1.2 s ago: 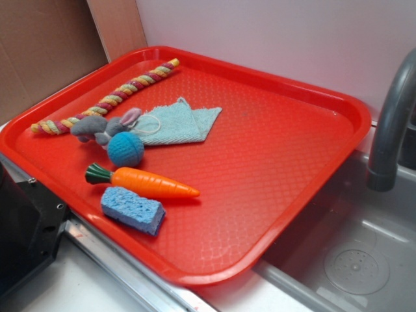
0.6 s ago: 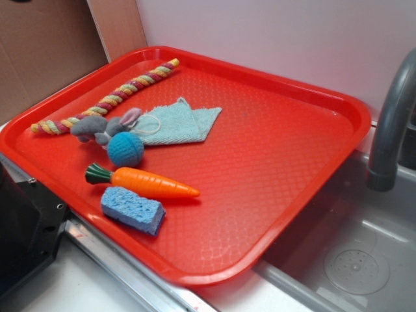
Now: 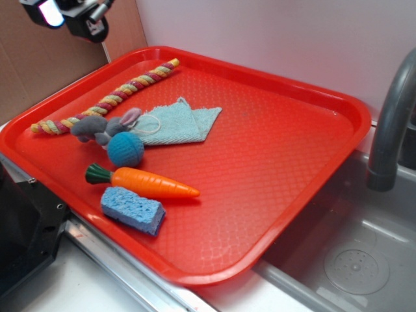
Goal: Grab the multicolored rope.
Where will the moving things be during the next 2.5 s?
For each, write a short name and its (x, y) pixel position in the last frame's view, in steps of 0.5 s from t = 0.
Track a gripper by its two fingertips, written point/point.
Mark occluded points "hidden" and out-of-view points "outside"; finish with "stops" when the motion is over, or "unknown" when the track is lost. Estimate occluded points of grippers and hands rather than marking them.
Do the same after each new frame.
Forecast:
multicolored twisted rope: (109, 102) (109, 102) (110, 102) (114, 102) (117, 83) (120, 64)
robot's right gripper: (60, 30)/(97, 39) (95, 65)/(129, 74) (111, 89)/(143, 99) (123, 95)/(141, 100) (123, 95)/(136, 100) (132, 47)/(148, 51)

